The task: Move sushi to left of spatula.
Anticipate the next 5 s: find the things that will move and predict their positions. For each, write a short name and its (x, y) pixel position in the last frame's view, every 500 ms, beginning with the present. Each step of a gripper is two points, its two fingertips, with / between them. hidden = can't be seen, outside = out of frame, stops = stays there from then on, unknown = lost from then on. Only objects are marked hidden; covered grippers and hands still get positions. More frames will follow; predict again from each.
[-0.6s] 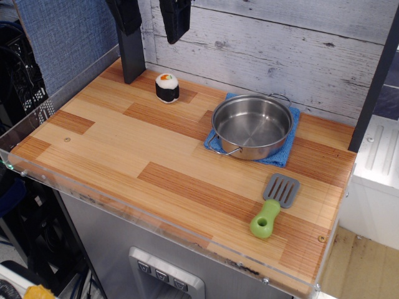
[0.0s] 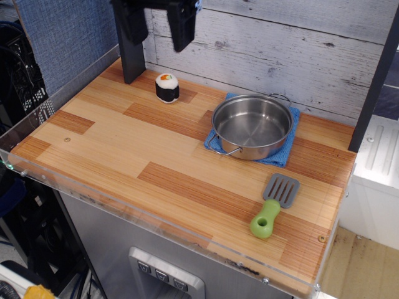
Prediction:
black and white sushi roll: (167, 88) (167, 88) (167, 88) (167, 88) (167, 88) (166, 88) (164, 87) (164, 87) (160, 78) (159, 61) (167, 121)
black robot gripper: (137, 44)/(180, 51) (139, 48)/(178, 57) (141, 52)/(177, 63) (137, 56)/(173, 66) (130, 68)/(170, 78) (137, 78)/(174, 85) (143, 92)/(176, 96) (149, 101)/(176, 104) (149, 94)/(170, 96) (147, 79)/(172, 82) (152, 138)/(176, 147)

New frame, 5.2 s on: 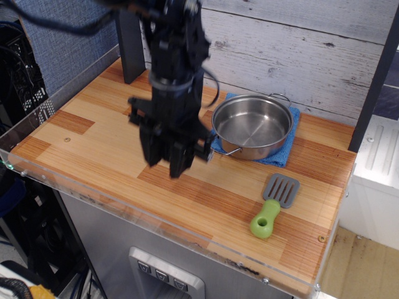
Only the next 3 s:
black and white sushi roll: (167, 149) (190, 170) (208, 183) (202, 190) (201, 192) stops
black robot gripper: (152, 165)/(175, 178) (175, 183)/(198, 196) (192, 197)/(216, 212) (186, 203)/(210, 218) (166, 194)/(209, 217) (158, 145)/(206, 164) (140, 95)/(191, 110)

